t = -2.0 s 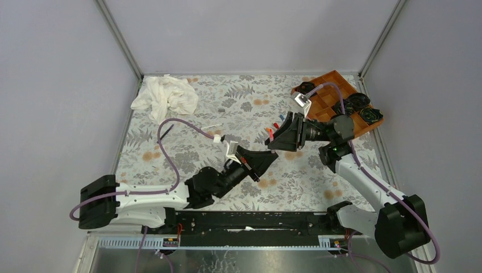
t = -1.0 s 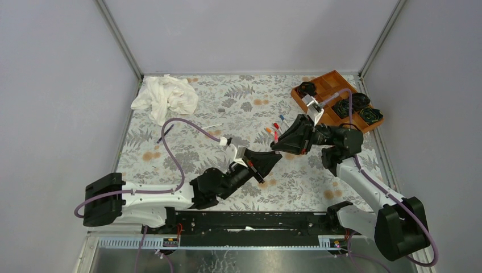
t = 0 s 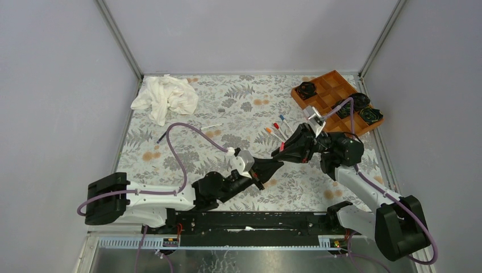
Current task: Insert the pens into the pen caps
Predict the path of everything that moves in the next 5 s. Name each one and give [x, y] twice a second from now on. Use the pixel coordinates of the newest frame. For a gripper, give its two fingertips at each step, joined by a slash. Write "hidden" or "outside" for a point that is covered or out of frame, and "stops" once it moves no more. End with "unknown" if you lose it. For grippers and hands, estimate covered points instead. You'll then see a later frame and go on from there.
pink pen: [282, 150] [282, 154] [282, 159] [281, 160] [281, 161] [281, 162] [281, 163] [282, 161] [284, 150] stops
robot's left gripper: [282, 160]/[282, 160] [281, 158]/[284, 163] [255, 162]/[262, 174] [286, 178]/[286, 178] [278, 171]/[278, 171] [279, 170]/[279, 170] [281, 171]/[281, 171] [248, 162]/[263, 177] [232, 146]/[247, 148] [234, 150]/[240, 149] [235, 148]/[242, 147]
robot's right gripper: [272, 156]/[272, 155] [273, 160]/[273, 159] [273, 166]/[273, 165] [273, 167]/[272, 165] [272, 166]/[272, 165] [272, 168]/[272, 167] [272, 168]/[272, 166] [274, 166]/[273, 165] [276, 140]/[276, 139] [278, 150]/[278, 149] [279, 151]/[279, 150]

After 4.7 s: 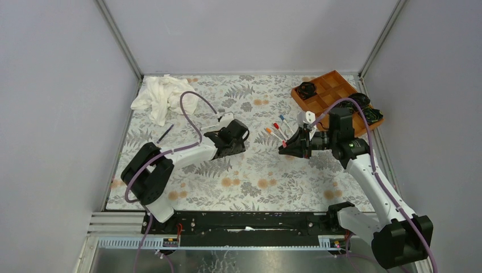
pink pen: [285, 148] [285, 149] [285, 150] [285, 151] [285, 153] [285, 154] [285, 154] [283, 155] [273, 160] [263, 170] [258, 176]
robot's left gripper: [235, 149]/[242, 147] [236, 147]/[242, 145] [236, 150]/[241, 149] [239, 150]/[240, 150] [238, 149]/[238, 149] [232, 152]/[234, 152] [230, 151]/[233, 152] [231, 153]/[231, 153] [239, 148]/[239, 148] [240, 151]/[240, 151] [244, 149]/[244, 149]
robot's right gripper: [279, 150]/[279, 149] [279, 151]/[279, 150] [279, 152]/[279, 151] [279, 153]/[279, 152] [278, 158]/[278, 157] [277, 156]/[277, 155] [277, 156]/[277, 155] [277, 156]/[277, 155] [268, 164]/[268, 163] [256, 173]/[256, 173] [252, 178]/[252, 178]

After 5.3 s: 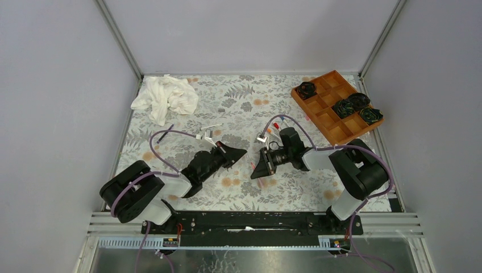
pink pen: [258, 176] [257, 175] [257, 175] [256, 174] [257, 172] [259, 168] [260, 164] [263, 167] [265, 171] stops
robot's left gripper: [246, 149]/[246, 149] [249, 153]/[249, 153] [250, 154]/[250, 154] [251, 155]/[251, 155] [252, 156]/[252, 156] [252, 155]/[252, 155] [250, 152]/[254, 152] [239, 153]/[248, 161] [253, 160]/[260, 176] [265, 160]/[268, 169] [267, 161]/[267, 161]
robot's right gripper: [251, 177]/[251, 176] [251, 176]/[251, 176] [251, 176]/[251, 176] [250, 175]/[251, 174] [251, 172]/[252, 172] [252, 171]/[252, 171] [253, 165]/[253, 165] [257, 171]/[257, 170] [261, 178]/[260, 177] stops

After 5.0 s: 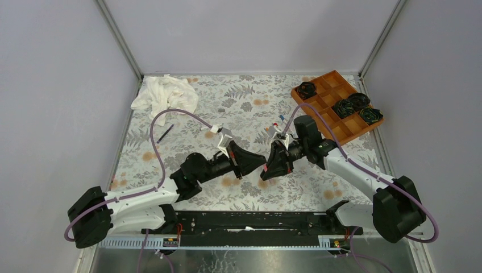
pink pen: [267, 171] [267, 168] [267, 166] [272, 161] [282, 151] [296, 140] [313, 130] [321, 125] [322, 125] [324, 125] [319, 132]
robot's left gripper: [267, 161]/[267, 161] [265, 153]/[265, 153] [259, 149]/[259, 149] [240, 137]/[240, 137] [214, 157]/[216, 157] [220, 142]/[233, 142] [279, 119]/[289, 116] [288, 114]/[295, 111] [301, 110]/[301, 110] [298, 116]/[300, 113] [291, 117]/[294, 115]
robot's right gripper: [261, 177]/[261, 177] [259, 170]/[259, 169] [260, 168]/[260, 168] [260, 163]/[260, 162] [276, 145]/[276, 144] [281, 142]/[281, 142] [314, 127]/[314, 127] [314, 132]/[315, 132] [319, 131]/[320, 130] [321, 130]/[321, 129] [316, 133]/[317, 133]

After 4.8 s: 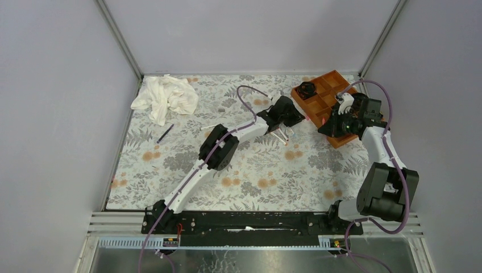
pink pen: [325, 125] [307, 146] [300, 158] stops
pink pen cap: [307, 118] [307, 118] [307, 118] hidden hidden [307, 118] hidden hidden [288, 130] [279, 139] [273, 146]
robot's left gripper: [297, 116]/[300, 114] [272, 84]/[277, 83] [236, 126]/[240, 125] [226, 132]/[230, 131] [220, 136]/[231, 136] [219, 138]/[231, 137] [219, 138]/[230, 137] [221, 140]/[232, 140] [240, 149]/[247, 151] [256, 142]/[260, 147] [268, 135]/[271, 138]
robot's right gripper: [319, 130]/[320, 130] [300, 154]/[301, 154] [299, 159]/[302, 157] [300, 135]/[304, 133] [303, 118]/[305, 116] [305, 118]/[308, 116] [305, 119]/[308, 118] [304, 120]/[306, 119] [290, 125]/[291, 125] [276, 143]/[276, 143] [274, 146]/[274, 145]

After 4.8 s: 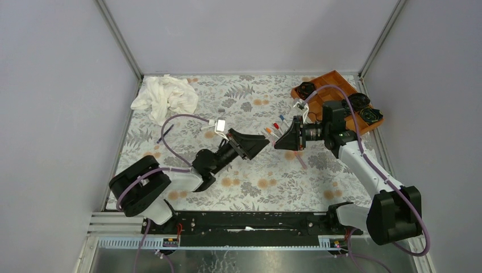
pink pen: [300, 158] [300, 158] [300, 158] [300, 158] [300, 158] [300, 158] [300, 158] [297, 157] [290, 153] [278, 151] [275, 151]
pink pen cap: [273, 146] [273, 146] [273, 145] [273, 144] hidden hidden [243, 167] stops
robot's left gripper: [265, 135]/[268, 138] [273, 138]/[275, 139] [274, 137]/[275, 138] [272, 138]/[272, 138] [246, 151]/[246, 150] [239, 162]/[240, 162] [237, 164]/[240, 162] [235, 162]/[239, 160] [232, 161]/[243, 157] [250, 149]/[258, 155] [264, 139]/[268, 144]
robot's right gripper: [274, 146]/[274, 145] [273, 145]/[273, 144] [273, 146]/[273, 145] [272, 149]/[272, 147] [282, 151]/[288, 144] [294, 156]/[303, 150] [299, 160]/[303, 157] [302, 158]/[303, 157] [289, 152]/[289, 151] [275, 149]/[275, 148] [274, 151]/[274, 150]

